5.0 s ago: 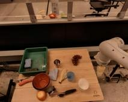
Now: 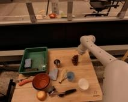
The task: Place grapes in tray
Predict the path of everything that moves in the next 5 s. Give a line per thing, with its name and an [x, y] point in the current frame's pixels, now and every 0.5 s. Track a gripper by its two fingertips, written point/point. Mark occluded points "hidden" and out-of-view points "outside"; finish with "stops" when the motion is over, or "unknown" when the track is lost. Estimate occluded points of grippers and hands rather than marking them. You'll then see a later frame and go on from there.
bunch of dark red grapes: [76, 60] [75, 59] [74, 58] [73, 57] [72, 57] [71, 56] [70, 55] [69, 54] [67, 54] [66, 53] [65, 52]
robot's right gripper: [79, 60]/[75, 51] [79, 61]/[75, 52] [78, 62]/[75, 53] [77, 60]/[76, 55] [77, 56]/[76, 55] [77, 55]/[76, 54] [76, 52]/[75, 51] [75, 51]/[75, 50] [74, 49]/[74, 48] [71, 48]/[71, 47] [66, 47]/[65, 46]

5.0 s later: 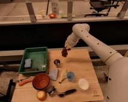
bunch of dark red grapes: [65, 52] [63, 53] [60, 53] [58, 54] [56, 54] [53, 54] [51, 55] [49, 55] [46, 56] [44, 56] [42, 57]
robot's right gripper: [66, 47]/[65, 46] [61, 48]/[60, 47] [55, 48]/[54, 47] [50, 47]/[49, 47] [45, 49]/[44, 48] [43, 50]/[42, 49] [41, 51]/[40, 50] [40, 51]/[39, 51] [40, 52]/[39, 51] stops

